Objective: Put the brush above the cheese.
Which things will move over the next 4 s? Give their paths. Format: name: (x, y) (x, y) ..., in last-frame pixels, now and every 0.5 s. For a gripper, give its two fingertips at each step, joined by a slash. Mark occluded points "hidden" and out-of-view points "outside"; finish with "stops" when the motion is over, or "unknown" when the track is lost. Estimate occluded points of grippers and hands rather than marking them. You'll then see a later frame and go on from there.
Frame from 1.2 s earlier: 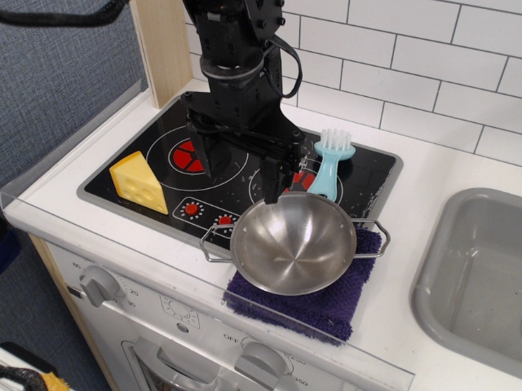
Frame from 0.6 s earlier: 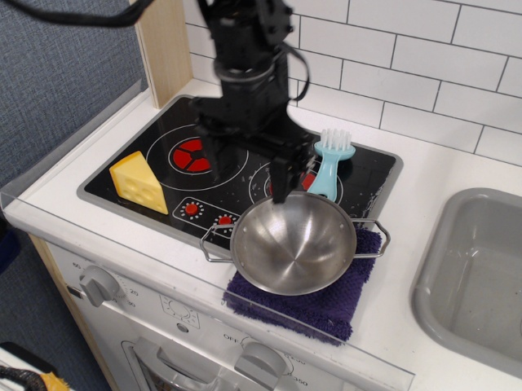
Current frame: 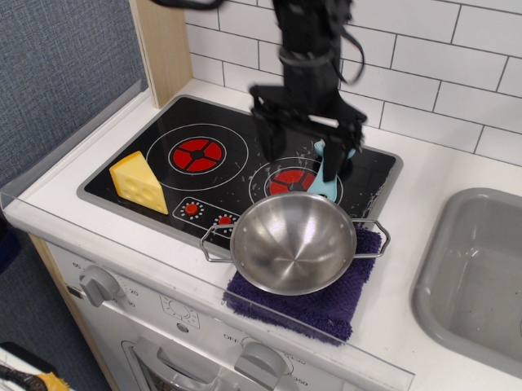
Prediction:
light blue brush: (330, 164) (330, 164) (331, 164) (317, 151) (294, 129) (269, 112) (238, 115) (207, 117) (188, 119)
black robot gripper: (270, 160)/(329, 181) (297, 174)/(352, 191) (307, 176)/(356, 191) (298, 163)/(336, 174) (280, 141)/(309, 149) (259, 124)/(281, 129) (227, 127)/(250, 132) (196, 130)/(219, 134) (177, 132)/(201, 136)

